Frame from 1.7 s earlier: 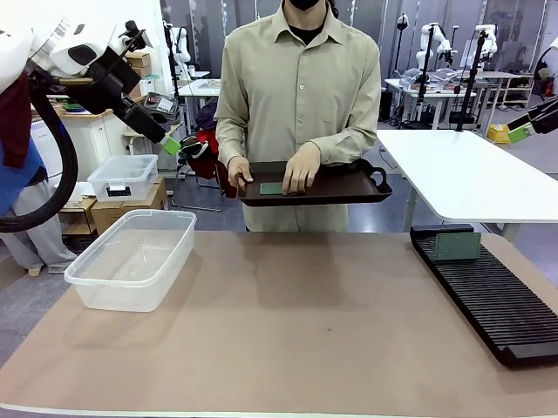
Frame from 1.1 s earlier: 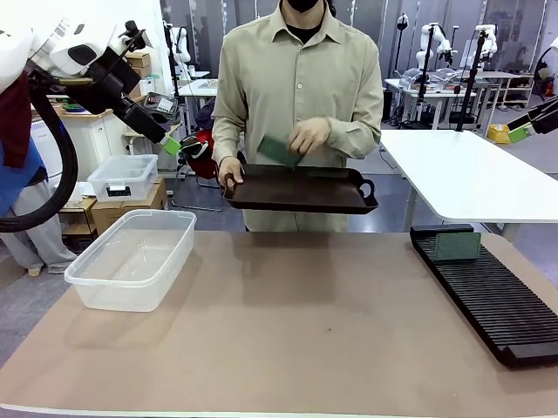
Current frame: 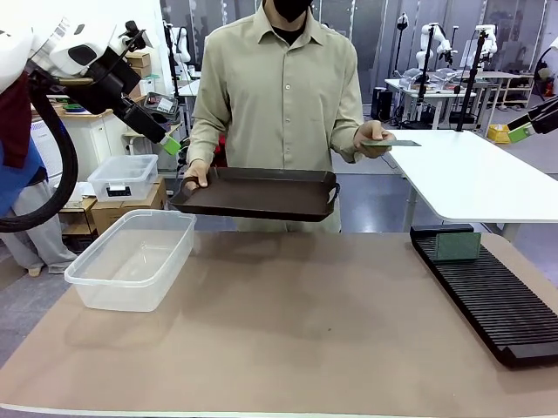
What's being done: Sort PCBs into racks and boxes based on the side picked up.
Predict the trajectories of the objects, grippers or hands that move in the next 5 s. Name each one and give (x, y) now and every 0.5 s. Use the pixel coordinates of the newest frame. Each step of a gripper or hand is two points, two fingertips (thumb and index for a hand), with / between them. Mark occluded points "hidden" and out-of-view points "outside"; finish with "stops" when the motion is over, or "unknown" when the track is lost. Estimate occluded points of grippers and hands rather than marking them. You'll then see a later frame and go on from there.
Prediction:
green circuit board: (390, 143) (407, 154) (415, 163) (417, 166) (420, 166) (421, 164) (421, 163) (420, 161) (419, 158) (420, 153) (421, 152)
dark brown tray: (258, 194) (276, 197) (286, 197) (290, 197) (291, 198) (292, 198) (290, 197) (287, 196) (285, 197) stops
hand on the left: (205, 185)/(192, 192) (222, 187)/(209, 193) (231, 186)/(219, 191) (233, 185)/(221, 190) (235, 186)/(223, 191) (235, 186)/(223, 192) (234, 185)/(221, 190) (232, 184)/(219, 189) stops
hand on the right: (378, 138)/(382, 147) (393, 148)/(401, 154) (401, 156)/(410, 159) (403, 158)/(412, 162) (406, 159)/(415, 161) (407, 158)/(416, 161) (407, 156)/(416, 160) (404, 155)/(414, 157) (403, 152)/(413, 154) (403, 146)/(414, 148) (404, 145)/(415, 146)
robot's right gripper: (507, 131)/(507, 139) (507, 131)/(507, 139) (500, 139)/(500, 140) (484, 158)/(484, 138) (475, 167)/(473, 145) (462, 172)/(462, 146) (434, 173)/(436, 140) (425, 165)/(430, 137) (425, 161)/(429, 141) (426, 153)/(427, 151) (427, 152)/(428, 151)

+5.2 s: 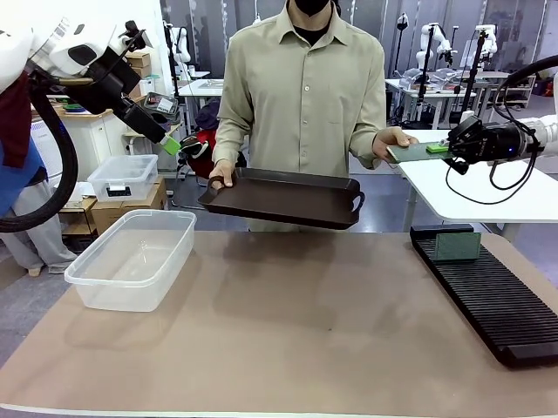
green circuit board: (421, 152) (421, 152) (421, 152) (421, 152) (424, 151) (462, 154) (496, 186) (507, 208) (504, 216) (496, 235) (496, 244)
dark brown tray: (283, 199) (283, 199) (276, 199) (276, 195) (287, 194) (292, 196) (293, 199) stops
hand on the right: (405, 145)/(415, 146) (403, 149)/(411, 155) (397, 168)/(389, 200) (355, 180)/(355, 201) (350, 184)/(359, 200) (353, 187)/(363, 203) (355, 191)/(365, 207) stops
robot's right gripper: (428, 152)/(428, 152) (428, 153)/(428, 152) (428, 153)/(428, 152) (428, 153)/(428, 152) (430, 152)/(430, 151) (472, 153)/(473, 152) (509, 182)/(510, 182) (517, 210)/(517, 210) (510, 214)/(511, 214) (504, 233)/(504, 234) (504, 239)/(504, 240)

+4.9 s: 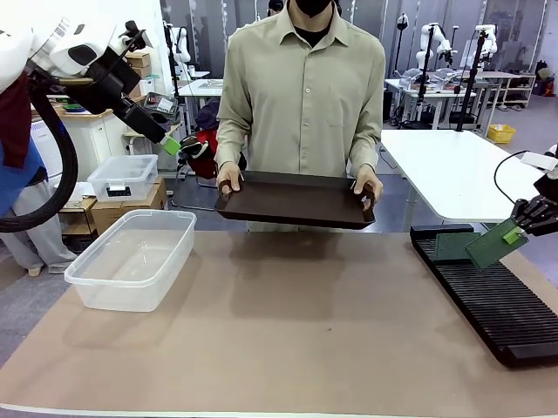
green circuit board: (496, 243) (495, 246) (494, 253) (494, 266) (488, 267) (489, 272) (492, 275) (495, 276) (493, 285) stops
robot's right gripper: (503, 241)/(504, 241) (502, 240)/(502, 241) (503, 250)/(504, 251) (501, 263)/(501, 264) (495, 266)/(496, 267) (496, 270)/(496, 271) (500, 276)/(500, 276) (501, 277)/(501, 277) (496, 274)/(513, 287) (496, 263)/(522, 285) (506, 243)/(535, 267)

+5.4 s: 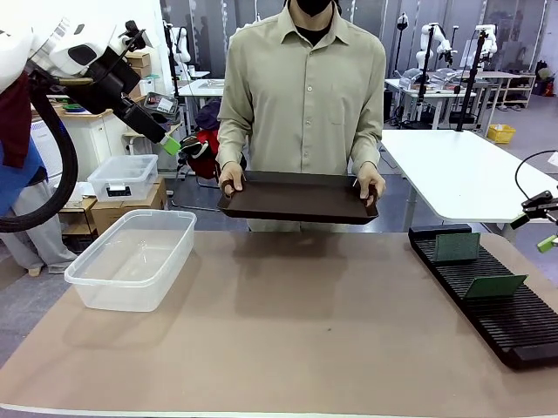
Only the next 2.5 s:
robot's right gripper: (511, 227)/(536, 248) (514, 221)/(537, 240) (514, 222)/(537, 241) (517, 193)/(540, 209) (521, 172)/(537, 182) (531, 140)/(537, 150)

